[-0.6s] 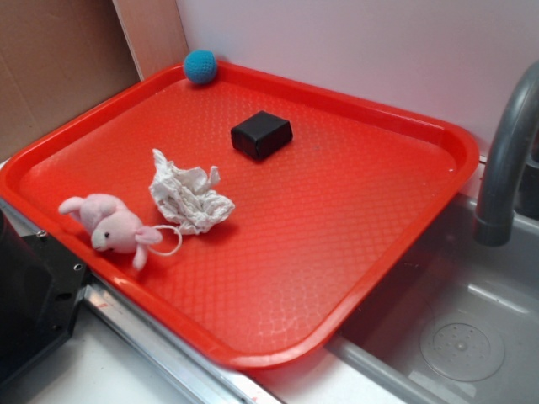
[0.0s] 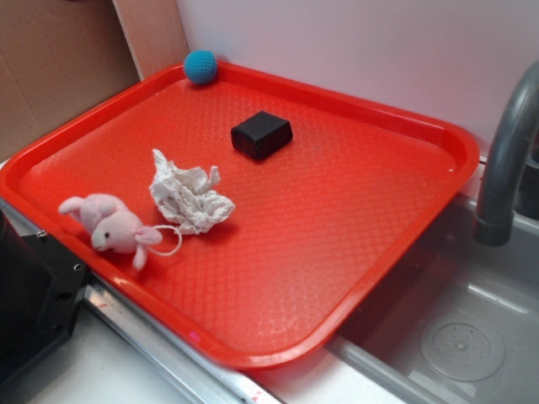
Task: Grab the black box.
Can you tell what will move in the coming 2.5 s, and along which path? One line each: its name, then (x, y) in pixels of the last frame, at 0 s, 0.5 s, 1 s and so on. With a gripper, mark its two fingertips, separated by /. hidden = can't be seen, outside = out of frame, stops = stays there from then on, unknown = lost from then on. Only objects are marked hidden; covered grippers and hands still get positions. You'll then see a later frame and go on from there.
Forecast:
black box: (262, 135) (262, 135) (262, 135) (262, 135) (268, 135) (273, 134)
robot's right gripper: outside/(81, 4) (135, 15)/(185, 24) (160, 36)/(209, 50) (218, 98)/(261, 118) (252, 125)/(292, 145) (269, 145)/(307, 167)

